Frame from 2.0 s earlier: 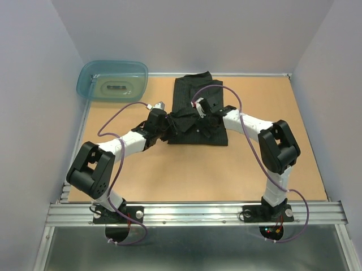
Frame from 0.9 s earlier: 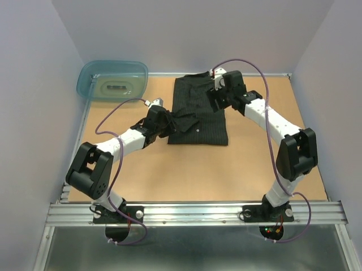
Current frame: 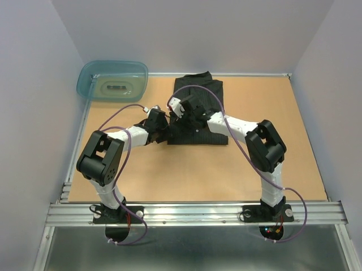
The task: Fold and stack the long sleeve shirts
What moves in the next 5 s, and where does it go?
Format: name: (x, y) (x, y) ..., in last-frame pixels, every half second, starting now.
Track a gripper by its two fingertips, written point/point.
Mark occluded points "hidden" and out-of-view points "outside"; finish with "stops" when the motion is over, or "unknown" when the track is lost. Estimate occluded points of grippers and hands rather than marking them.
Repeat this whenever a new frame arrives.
robot's left gripper: (167, 138)/(173, 136) (167, 138)/(173, 136) (167, 139)/(173, 136) (166, 140)/(172, 137) (167, 140)/(172, 138) (169, 114)/(179, 110) (183, 114)/(187, 112) (175, 105)/(182, 102) (180, 114)/(189, 110) (185, 138)/(192, 135) (180, 140)/(187, 136)
robot's right gripper: (187, 126)/(195, 114) (209, 97)/(221, 92) (191, 100)/(200, 96) (175, 114)/(180, 113) (191, 100)/(196, 102) (198, 89)/(204, 90) (202, 107)/(205, 111) (211, 100)/(214, 103) (206, 107)/(209, 110) (196, 138)/(199, 141) (206, 130)/(208, 133)

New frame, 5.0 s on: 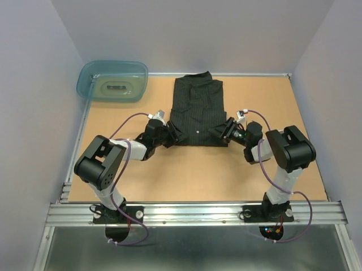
robot's left gripper: (180, 140)/(187, 136) (174, 139)/(180, 134) (169, 132)/(175, 128) (177, 106)/(183, 102) (172, 109)/(178, 105) (177, 109)/(184, 105) (175, 128)/(182, 123) (173, 126)/(180, 122) (172, 136)/(178, 131) (172, 125)/(178, 121) (174, 121)/(181, 116)
robot's right gripper: (206, 130)/(208, 133) (216, 135)/(217, 139) (220, 121)/(222, 125) (215, 99)/(217, 103) (217, 106)/(219, 111) (207, 103)/(210, 106) (196, 123)/(199, 127) (191, 119)/(194, 122) (186, 133)/(189, 136) (200, 107)/(202, 110) (203, 114)/(206, 118)

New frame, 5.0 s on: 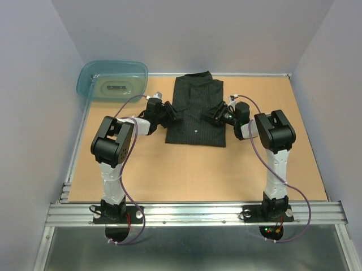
dark pinstriped shirt: (197, 111) (197, 111) (198, 117) (201, 134) (202, 134) (204, 133) stops
robot's left gripper: (175, 121)/(181, 117) (166, 119)/(176, 115) (170, 132)/(180, 129) (153, 122)/(163, 120) (157, 117)/(168, 115) (165, 140)/(176, 138) (159, 125)/(175, 123) (159, 155)/(172, 148) (167, 152)/(174, 149) (171, 153)/(171, 153) (172, 152)/(172, 152)
robot's right gripper: (202, 113)/(205, 117) (214, 115)/(220, 116) (205, 146)/(209, 145) (172, 168)/(177, 166) (229, 116)/(240, 117) (233, 126)/(242, 128) (204, 145)/(213, 144) (201, 146)/(211, 145) (195, 152)/(205, 148) (185, 169)/(193, 158) (177, 169)/(183, 156)

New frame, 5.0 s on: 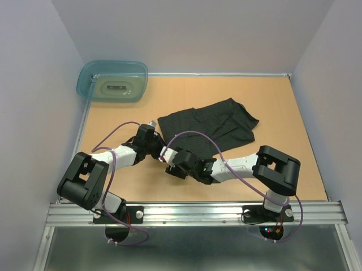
dark pinstriped shirt: (205, 131) (205, 131) (204, 133) (203, 134) (202, 135) (199, 137) (187, 142) (182, 142) (181, 146) (179, 149) (177, 151)
robot's left gripper: (172, 153)/(173, 152) (168, 153)/(176, 148) (159, 148)/(169, 137) (164, 149)/(173, 139) (166, 146)/(171, 140) (163, 147)/(164, 146) (153, 144)/(154, 143) (150, 144)/(152, 143) (153, 133)/(155, 132) (160, 131)/(162, 130) (157, 132)/(160, 132)
robot's right gripper: (177, 167)/(182, 155) (179, 161)/(179, 161) (176, 160)/(176, 160) (173, 159)/(173, 159) (172, 161)/(172, 161) (170, 163)/(176, 156) (188, 131)/(189, 131) (178, 141)/(179, 141) (164, 147)/(165, 147) (155, 146)/(155, 146) (163, 142)/(167, 143)

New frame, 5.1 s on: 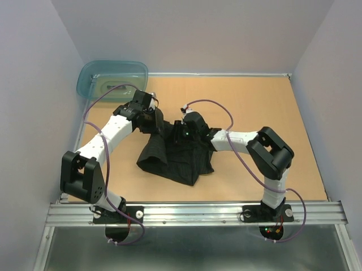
dark pinstriped shirt: (176, 151) (175, 150) (174, 150) (175, 150) (175, 149) (173, 149) (174, 151) (182, 158) (188, 166) (190, 167) (190, 164)
robot's left gripper: (157, 132)/(159, 132) (157, 128)/(159, 128) (157, 127)/(160, 127) (157, 125)/(160, 126) (157, 125)/(159, 125) (156, 124)/(158, 125) (159, 129)/(161, 129) (172, 139)/(174, 140) (189, 156)/(191, 157) (192, 155)/(202, 160) (192, 143)/(207, 148)
robot's right gripper: (167, 139)/(171, 139) (174, 149)/(178, 149) (147, 158)/(150, 158) (154, 157)/(157, 158) (160, 158)/(160, 158) (146, 148)/(146, 148) (168, 150)/(172, 150) (201, 148)/(205, 150) (201, 153)/(204, 154) (202, 153)/(204, 154) (211, 145)/(215, 147)

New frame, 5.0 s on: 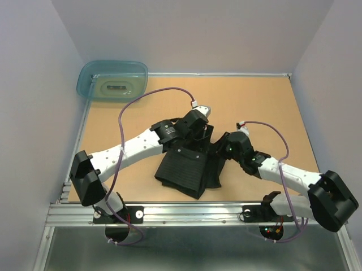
robot's left gripper: (191, 143)/(207, 148) (198, 152)/(213, 157) (200, 151)/(211, 156) (204, 155)/(204, 155) (204, 154)/(204, 154) (203, 153)/(203, 153) (203, 153)/(203, 153) (205, 158)/(205, 158) (207, 160)/(207, 160) (207, 163)/(207, 163) (208, 163)/(209, 163)
robot's right gripper: (210, 146)/(213, 148) (222, 147)/(226, 150) (218, 151)/(223, 154) (217, 150)/(219, 151) (216, 151)/(216, 151) (224, 142)/(229, 146) (216, 149)/(219, 152) stops

